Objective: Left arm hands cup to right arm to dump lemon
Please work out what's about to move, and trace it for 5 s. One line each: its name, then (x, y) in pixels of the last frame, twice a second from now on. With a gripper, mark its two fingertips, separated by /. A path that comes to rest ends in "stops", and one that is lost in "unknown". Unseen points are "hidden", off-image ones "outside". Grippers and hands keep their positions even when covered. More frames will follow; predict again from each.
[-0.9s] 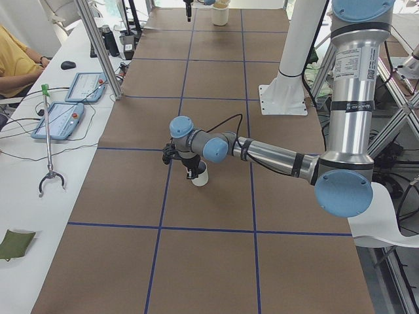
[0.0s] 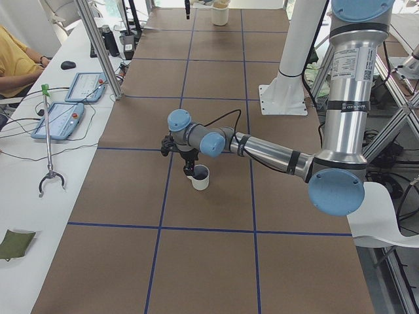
robot's left gripper: (193, 174)/(196, 162) (176, 185)/(181, 166) (171, 204)/(175, 183) (168, 203)/(172, 181) (163, 193)/(168, 172) (165, 185)/(170, 164) (168, 183)/(173, 162) (170, 181)/(176, 160) (173, 180)/(178, 159) (177, 183)/(182, 163) (177, 192)/(181, 172)
robot's right gripper: (189, 19)/(188, 14) (190, 10)/(190, 5) (196, 7)/(196, 2) (199, 8)/(200, 3) (199, 6)/(200, 2) (200, 6)/(201, 1) (202, 6)/(202, 1) (204, 5)/(203, 0) (205, 4)/(205, 0) (208, 5)/(207, 1) (208, 7)/(208, 3)

